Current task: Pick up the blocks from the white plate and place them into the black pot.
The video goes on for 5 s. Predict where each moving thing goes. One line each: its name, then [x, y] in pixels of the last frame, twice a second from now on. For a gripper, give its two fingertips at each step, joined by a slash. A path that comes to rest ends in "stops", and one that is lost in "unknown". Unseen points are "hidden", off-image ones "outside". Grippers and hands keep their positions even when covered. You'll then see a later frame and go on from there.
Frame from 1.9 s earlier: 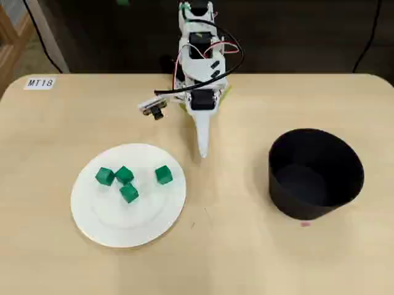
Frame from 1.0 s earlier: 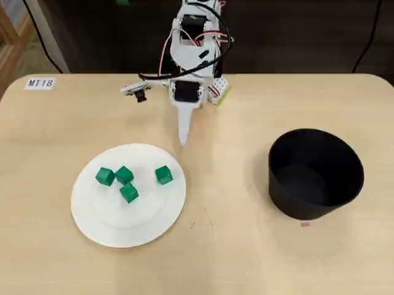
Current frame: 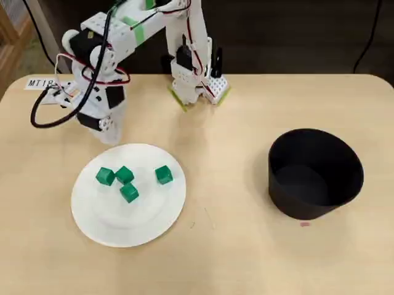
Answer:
green cube: [105, 176] [105, 176] [106, 176] [106, 176] [107, 175] [89, 173] [287, 140] [318, 148] [324, 178] [320, 195] [320, 195]
gripper: [115, 142]/[115, 142] [113, 146]/[103, 158] [114, 159]/[94, 183] [114, 165]/[92, 190] [111, 173]/[105, 180] [96, 174]/[88, 180] [282, 145]/[288, 150] [327, 149]/[337, 154] [312, 160]/[334, 174] [257, 163]/[257, 163] [142, 156]/[142, 156]

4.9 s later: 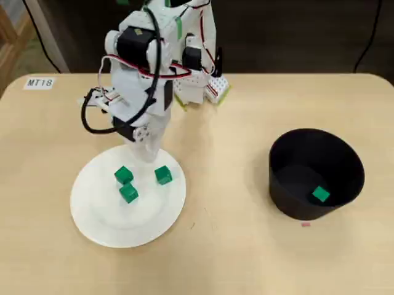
green cube: [124, 175] [124, 175] [125, 175] [125, 175] [126, 174] [127, 172] [139, 173] [247, 160] [316, 161] [312, 178] [302, 192]
gripper: [151, 161]/[151, 161] [124, 143]/[124, 143] [122, 154]/[101, 166] [137, 153]/[118, 173] [138, 158]/[118, 178] [134, 165]/[126, 172] [126, 171]/[117, 177] [267, 159]/[271, 163] [322, 159]/[331, 162] [309, 170]/[331, 181] [270, 181]/[270, 181]

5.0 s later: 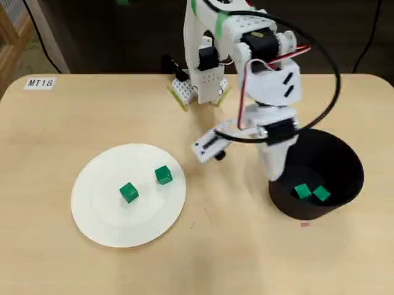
green cube: [129, 192] [129, 192] [129, 192] [129, 192] [129, 192] [129, 192] [132, 191] [121, 212] [258, 162] [315, 148] [318, 177]
gripper: [270, 181]/[270, 181] [133, 183]/[133, 183] [124, 184]/[121, 185] [134, 177]/[108, 189] [142, 170]/[118, 185] [135, 182]/[114, 196] [137, 187]/[128, 193] [125, 209]/[118, 217] [273, 158]/[281, 161] [315, 145]/[325, 147] [309, 158]/[324, 162]

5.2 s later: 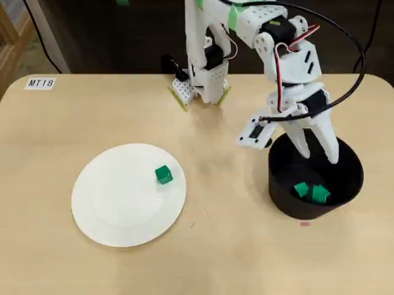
green cube: [300, 191] [302, 202] stops
green cube: [319, 194] [300, 188] stops
gripper: [309, 158]/[334, 164] [247, 179]/[247, 179] [164, 163]/[164, 163] [163, 152]/[163, 152] [167, 142]/[167, 142] [167, 144]/[150, 154] [167, 150]/[165, 152] [163, 153]/[149, 166] [169, 153]/[152, 174] [169, 147]/[149, 173] [178, 143]/[164, 169]

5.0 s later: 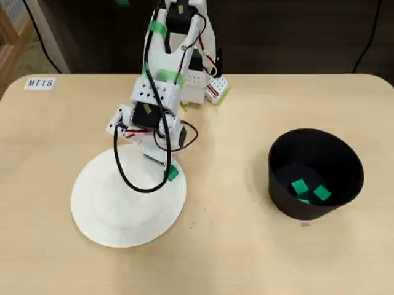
green cube: [302, 202] [302, 202] [302, 202] [302, 202] [302, 202] [302, 202] [302, 202] [302, 202] [301, 201] [296, 198] [295, 197]
green cube: [171, 172] [236, 175] [243, 172] [243, 172] [243, 172] [243, 173] [236, 172] [259, 161] [325, 155] [316, 195] [310, 204]
gripper: [178, 143]/[164, 169] [166, 159]/[153, 182] [175, 159]/[168, 184] [222, 149]/[223, 178] [238, 161]/[239, 187] [240, 164]/[241, 183] [236, 171]/[235, 179] [265, 159]/[269, 163] [325, 159]/[333, 161] [307, 171]/[327, 181] [215, 146]/[215, 146]

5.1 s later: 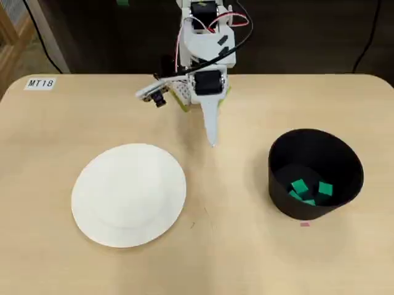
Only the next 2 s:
gripper: [213, 145]/[213, 145] [207, 148]/[207, 148] [202, 153]/[202, 153] stops

